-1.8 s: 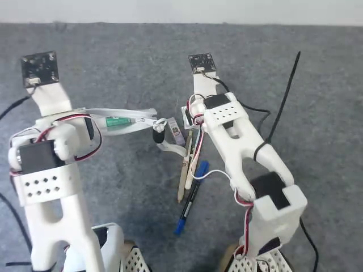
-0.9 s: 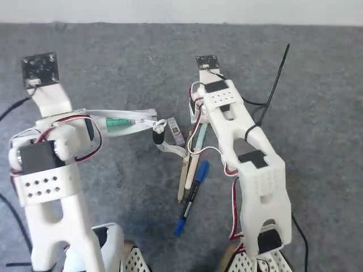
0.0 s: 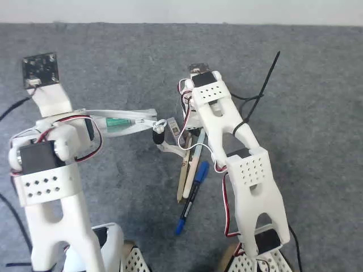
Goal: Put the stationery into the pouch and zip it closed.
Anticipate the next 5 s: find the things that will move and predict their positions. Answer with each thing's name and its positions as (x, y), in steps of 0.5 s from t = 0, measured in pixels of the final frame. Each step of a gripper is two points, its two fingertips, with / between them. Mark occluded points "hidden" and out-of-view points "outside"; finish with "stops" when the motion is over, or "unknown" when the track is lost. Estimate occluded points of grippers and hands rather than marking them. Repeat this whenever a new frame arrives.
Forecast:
pastel blue and pink pen: (195, 162) (199, 169) (196, 157) (197, 147) (199, 146) (202, 153) (196, 159) (181, 159) (166, 145) (158, 130) (155, 119)
blue and black marker: (192, 197) (205, 200) stops
right gripper: (191, 137)/(209, 135) (195, 139)/(203, 138) (192, 125)/(201, 124) (193, 110)/(202, 109) (195, 109)/(204, 108) (200, 112)/(209, 111) (197, 122)/(206, 118) (186, 127)/(195, 121) (175, 120)/(184, 113) (170, 108)/(180, 101) (169, 99)/(179, 92)

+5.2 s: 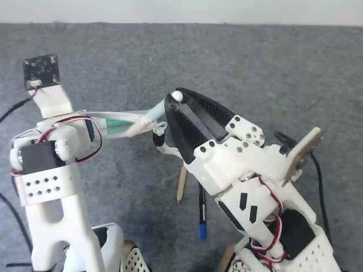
pastel blue and pink pen: (153, 114) (140, 120) (127, 125) (116, 128) (112, 128) stops
right gripper: (168, 96)/(178, 88) (150, 113)/(159, 105) (131, 131)/(139, 121) (119, 141)/(125, 131) (121, 143)/(133, 122) (132, 147)/(144, 125) (153, 141)/(166, 121) (167, 138)/(181, 119) (172, 134)/(189, 118) (181, 140)/(199, 128) (191, 156)/(209, 146)

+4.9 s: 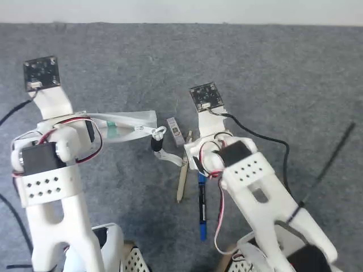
blue and black marker: (203, 201) (203, 201) (203, 201) (203, 201) (206, 201) (206, 198) (208, 195) (209, 194) (210, 193) (200, 178) (189, 163)
right gripper: (191, 154)/(209, 144) (191, 161)/(209, 152) (191, 164)/(208, 156) (191, 168)/(209, 162) (194, 173)/(208, 168) (195, 172)/(205, 167) (196, 167)/(206, 163) (196, 163)/(208, 159) (199, 156)/(210, 152) (190, 143)/(202, 137) (181, 129)/(194, 121)

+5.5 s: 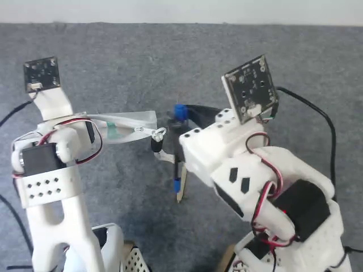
translucent zipper pouch: (119, 126) (119, 126) (119, 126) (119, 126) (119, 126) (119, 127) (119, 127) (105, 126) (100, 127) stops
blue and black marker: (179, 148) (160, 134) (141, 121) (123, 107) (117, 125) (108, 126) (107, 126) (91, 127) (89, 129) stops
white pen with green cap: (107, 124) (107, 124) (107, 124) (107, 124) (107, 124) (107, 124) (107, 124) (91, 124) (83, 126) stops
left gripper: (83, 126)/(86, 123) (83, 126)/(86, 123) (83, 126)/(86, 123) (83, 126)/(86, 123) (83, 126)/(86, 123) (83, 126)/(86, 123) (83, 126)/(86, 123) (70, 128)/(73, 126) (66, 131)/(68, 129) stops
right gripper: (172, 116)/(186, 106) (151, 107)/(164, 97) (130, 97)/(141, 88) (109, 88)/(119, 79) (108, 124)/(115, 114) (115, 128)/(128, 108) (142, 123)/(156, 105) (169, 124)/(187, 111) (179, 143)/(197, 132) (179, 152)/(197, 142) (177, 155)/(194, 146)

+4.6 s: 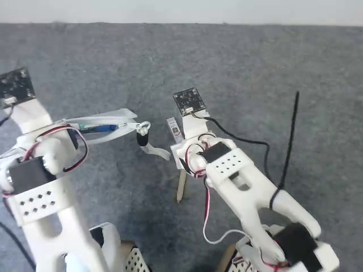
translucent zipper pouch: (99, 127) (99, 127) (99, 127) (105, 126) (111, 125) (117, 124) (126, 124) (130, 124) stops
blue and black marker: (88, 130) (88, 130) (88, 130) (93, 128) (98, 125) (105, 124) (113, 122) (118, 122) stops
tan wooden pen: (184, 167) (184, 167) (185, 167) (190, 166) (194, 166) (197, 166) (199, 166) (191, 156) (170, 144) (162, 124) (153, 110)
white pen with green cap: (81, 126) (81, 126) (81, 126) (85, 124) (90, 122) (95, 121) (103, 120) hidden hidden hidden hidden
left gripper: (65, 132)/(67, 129) (65, 132)/(67, 129) (65, 132)/(67, 129) (71, 130)/(73, 127) (77, 128)/(79, 125) (83, 125)/(86, 123) (91, 123)/(93, 120) (95, 122)/(97, 119) stops
right gripper: (178, 154)/(196, 144) (176, 155)/(194, 147) (179, 155)/(194, 148) (183, 154)/(196, 148) (187, 152)/(197, 147) (190, 151)/(200, 147) (192, 151)/(202, 146) (185, 143)/(196, 135) (165, 133)/(178, 125) (158, 113)/(176, 106) (151, 100)/(169, 94)

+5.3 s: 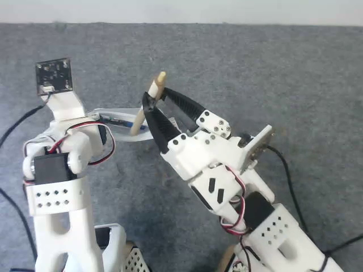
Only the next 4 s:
translucent zipper pouch: (130, 124) (130, 125) (128, 125) (121, 124) (97, 125) (83, 126) stops
blue and black marker: (118, 122) (118, 122) (117, 122) (111, 122) (86, 126) (74, 128) stops
tan wooden pen: (148, 103) (144, 113) (129, 129) (114, 126) (88, 132) (75, 135) stops
white pen with green cap: hidden hidden hidden (100, 120) (76, 124) (65, 127) stops
left gripper: (95, 122)/(97, 119) (95, 122)/(97, 119) (93, 122)/(96, 119) (86, 123)/(89, 120) (63, 130)/(65, 127) (51, 133)/(54, 130) stops
right gripper: (145, 93)/(162, 88) (141, 105)/(156, 98) (134, 126)/(147, 113) (152, 126)/(166, 112) (165, 121)/(180, 110) (162, 125)/(179, 114) (163, 126)/(181, 116) (165, 128)/(183, 118) (167, 130)/(184, 121)

